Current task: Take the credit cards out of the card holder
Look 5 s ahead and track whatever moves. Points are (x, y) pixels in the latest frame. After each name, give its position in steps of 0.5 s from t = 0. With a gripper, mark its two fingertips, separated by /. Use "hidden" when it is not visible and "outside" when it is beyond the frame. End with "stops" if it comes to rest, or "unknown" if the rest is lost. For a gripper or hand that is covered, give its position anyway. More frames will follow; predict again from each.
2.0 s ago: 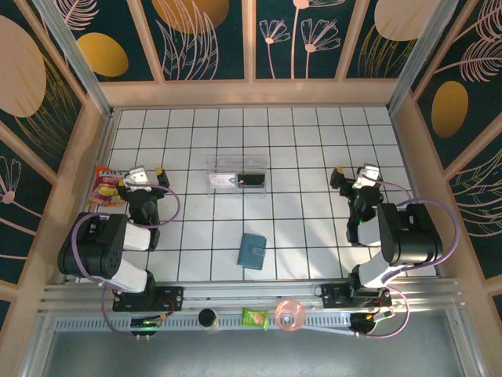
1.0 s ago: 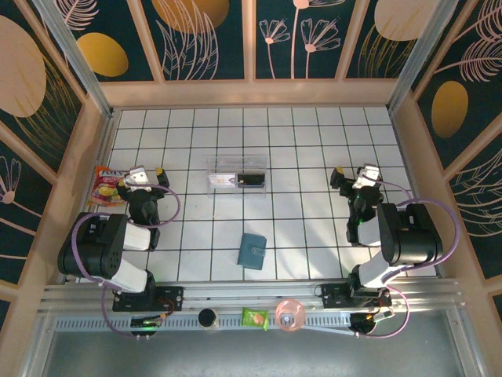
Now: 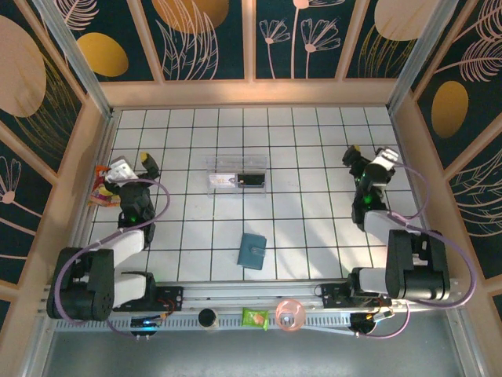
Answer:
blue card holder: (252, 251) (252, 251) (252, 251) (252, 251) (252, 251) (251, 251) (249, 252) (247, 252) (249, 235) (250, 190) (241, 176)
clear plastic card stand: (237, 174) (237, 174) (237, 174) (240, 174) (245, 173) stops
robot's left gripper: (113, 169)/(140, 155) (133, 183)/(145, 163) (171, 187)/(178, 179) (190, 187)/(195, 183) (203, 183)/(208, 180) (204, 187)/(213, 183) (195, 191)/(207, 185) (194, 196)/(206, 190) (205, 198)/(222, 192) (220, 184)/(228, 185) (227, 179)/(229, 183)
robot's right gripper: (357, 148)/(382, 161) (310, 161)/(329, 171) (269, 210)/(284, 213) (273, 211)/(287, 214) (275, 212)/(289, 215) (271, 222)/(282, 225) (259, 240)/(269, 243) (253, 243)/(258, 243) (254, 224)/(254, 224) (256, 182)/(256, 182) (249, 166)/(250, 166)

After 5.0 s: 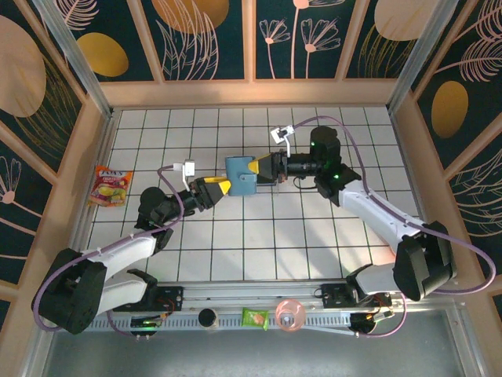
blue card holder: (241, 176) (236, 174) (234, 168) (233, 164) (232, 166) (232, 170) (235, 176) (242, 206) (245, 224) (239, 222) (243, 223)
robot's left gripper: (227, 179)/(229, 183) (230, 182)/(231, 185) (228, 178)/(228, 178) (229, 177)/(230, 177) (229, 178)/(229, 178) (229, 180)/(229, 180) (231, 187)/(231, 187) (239, 225)/(239, 225) (231, 232)/(242, 228) (219, 217)/(234, 214) (219, 218)/(235, 215)
robot's right gripper: (250, 166)/(250, 166) (243, 160)/(243, 160) (245, 154)/(252, 155) (231, 162)/(244, 163) (232, 168)/(245, 168) (237, 167)/(239, 167) (260, 181)/(260, 181) (268, 220)/(268, 220) (267, 223)/(267, 223) (246, 215)/(246, 215) (258, 218)/(258, 218)

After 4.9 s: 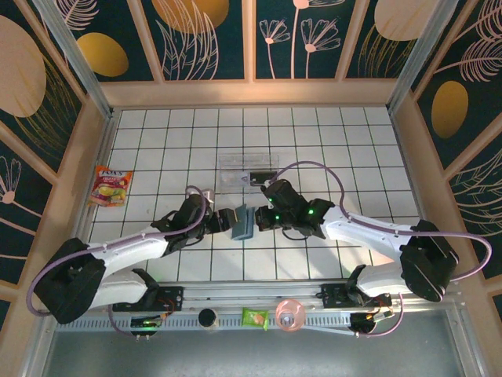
robot's left gripper: (217, 219)/(233, 216) (226, 216)/(243, 214) (230, 216)/(235, 215) (226, 222)/(231, 221) (224, 226)/(230, 224) (224, 226)/(229, 225) (224, 226)/(229, 225) (225, 226)/(229, 225) (224, 226)/(231, 224) (208, 215)/(221, 211) (226, 216)/(235, 214)
robot's right gripper: (257, 218)/(257, 218) (252, 214)/(252, 214) (254, 214)/(254, 214) (280, 228)/(282, 228) (268, 209)/(280, 210) (254, 225)/(265, 225) (267, 218)/(281, 219) (269, 223)/(279, 224) (274, 224)/(274, 224) (260, 216)/(260, 216) (254, 217)/(254, 217)

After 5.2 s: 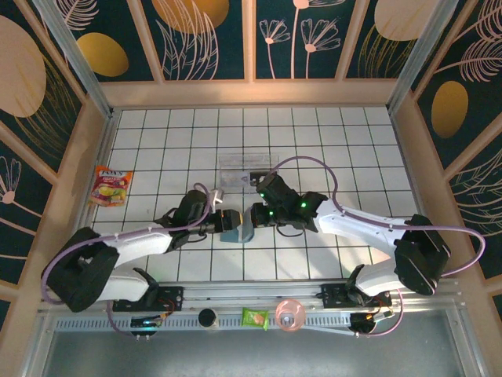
blue card holder: (238, 225) (235, 226) (235, 226) (239, 227) (246, 228) (249, 229) stops
robot's right gripper: (254, 217)/(254, 217) (250, 217)/(250, 217) (250, 218)/(250, 218) (246, 216)/(246, 216) (273, 230)/(273, 230) (275, 232)/(279, 232) (276, 226)/(287, 226) (250, 216)/(264, 215) (244, 219)/(258, 219) (240, 216)/(254, 217) (245, 220)/(260, 221)

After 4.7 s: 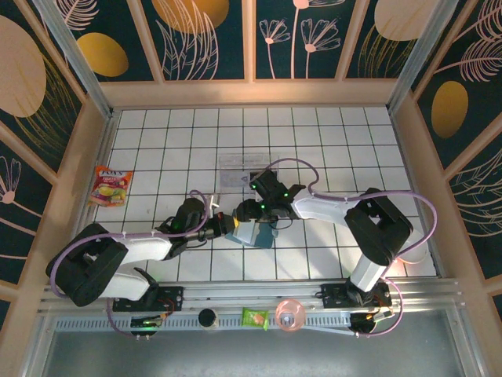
robot's left gripper: (236, 222)/(236, 222) (236, 224)/(236, 224) (236, 224)/(236, 224) (229, 224)/(239, 221) (222, 220)/(234, 216) (223, 219)/(236, 216) (223, 222)/(236, 218) (225, 221)/(237, 218) (229, 220)/(236, 219) (239, 226)/(242, 226) (238, 230)/(238, 230)
robot's right gripper: (240, 217)/(255, 218) (247, 220)/(261, 221) (251, 221)/(265, 221) (251, 222)/(268, 222) (254, 210)/(279, 210) (267, 225)/(289, 226) (276, 240)/(290, 244) (279, 224)/(280, 224) (278, 208)/(285, 209) (248, 222)/(252, 222) (251, 226)/(256, 227)

